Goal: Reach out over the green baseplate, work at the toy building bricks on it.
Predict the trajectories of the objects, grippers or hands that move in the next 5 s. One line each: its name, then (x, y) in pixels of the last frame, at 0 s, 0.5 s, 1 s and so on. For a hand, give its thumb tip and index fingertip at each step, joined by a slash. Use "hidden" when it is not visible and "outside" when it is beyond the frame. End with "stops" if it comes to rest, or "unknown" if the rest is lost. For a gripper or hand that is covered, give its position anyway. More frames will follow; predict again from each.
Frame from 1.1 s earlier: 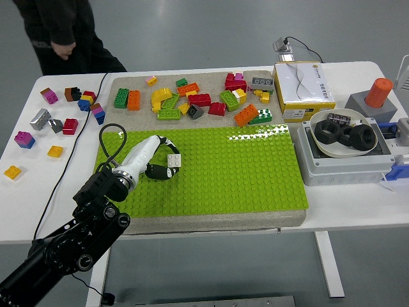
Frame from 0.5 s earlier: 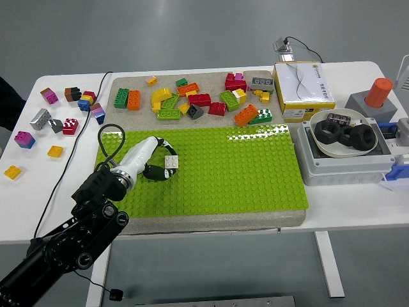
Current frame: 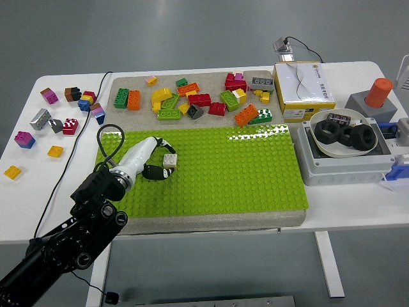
white and black robot hand: (174, 169)/(175, 153) (169, 161)/(174, 153) (167, 159)/(173, 153) (167, 163)/(172, 154) (175, 169)/(172, 156) (178, 169)/(170, 156) (180, 170)/(171, 158) (178, 170)/(171, 159) (177, 170)/(169, 159) (177, 169)/(169, 158) (178, 165)/(169, 155)

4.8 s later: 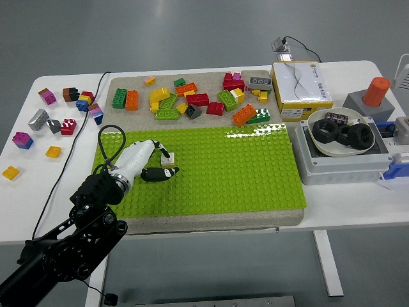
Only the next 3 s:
white and black robot hand: (178, 168)/(169, 157) (178, 161)/(168, 150) (171, 158)/(164, 149) (162, 159)/(162, 149) (172, 164)/(174, 154) (178, 167)/(176, 157) (182, 171)/(180, 161)

